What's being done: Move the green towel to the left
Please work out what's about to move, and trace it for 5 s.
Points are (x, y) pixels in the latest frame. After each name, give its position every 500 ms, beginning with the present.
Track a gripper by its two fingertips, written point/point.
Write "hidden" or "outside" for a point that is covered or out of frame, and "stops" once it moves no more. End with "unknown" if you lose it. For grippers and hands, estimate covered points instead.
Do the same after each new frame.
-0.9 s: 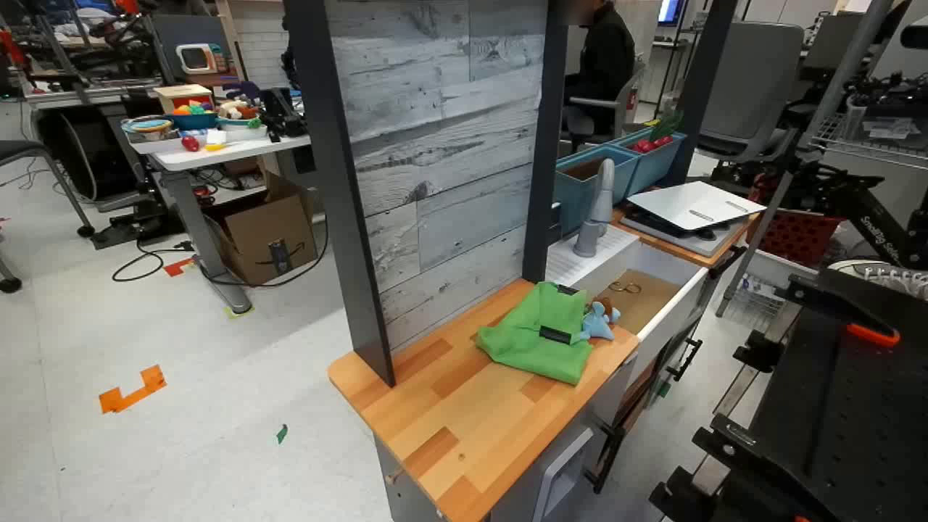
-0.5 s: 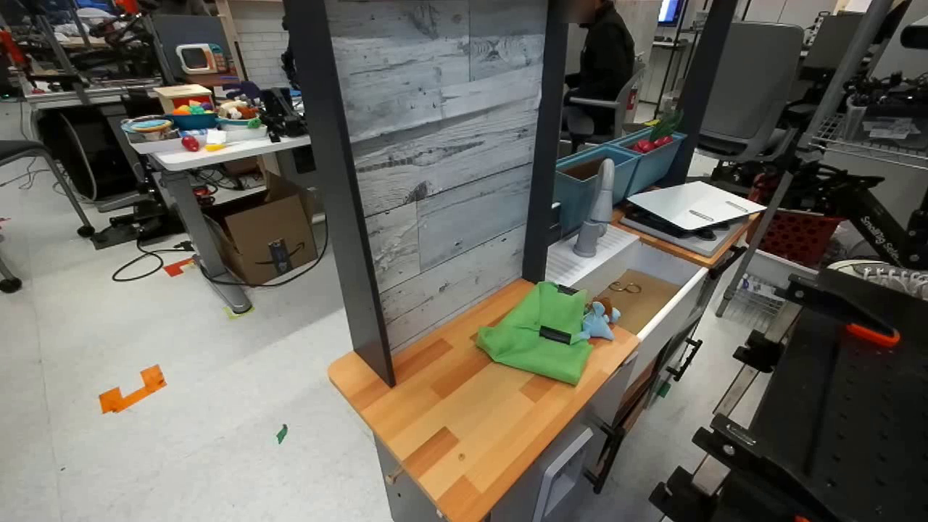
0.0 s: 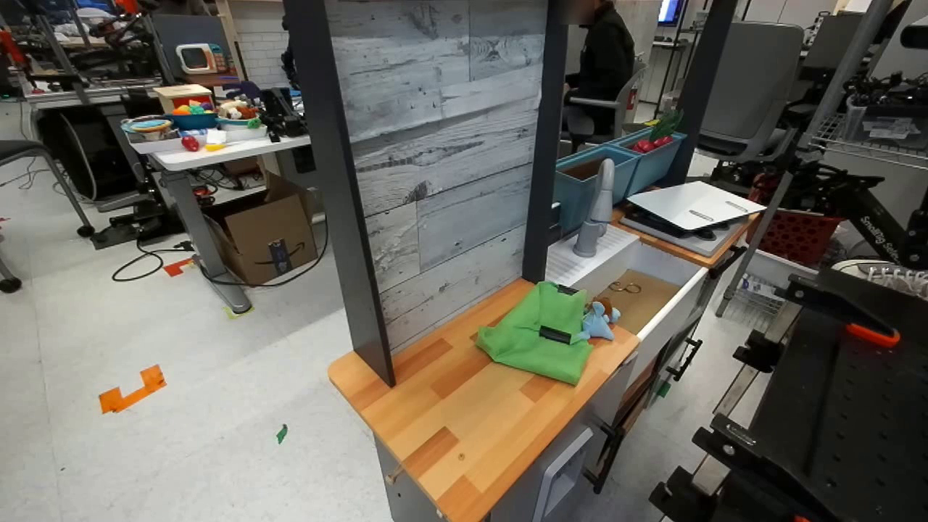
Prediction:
green towel: (539, 335) (539, 335) (539, 335) (539, 335) (539, 335) (539, 335) (538, 338) (536, 342) (534, 347) (511, 391) (485, 422)
gripper: outside (709, 56)/(678, 80) (644, 177)/(613, 209) (622, 257)/(596, 293) (610, 275)/(585, 311) (588, 269)/(564, 303) (580, 287)/(558, 321) (574, 306)/(551, 339) (570, 324)/(549, 360) (544, 360)/(535, 410) (504, 399)/(500, 464)

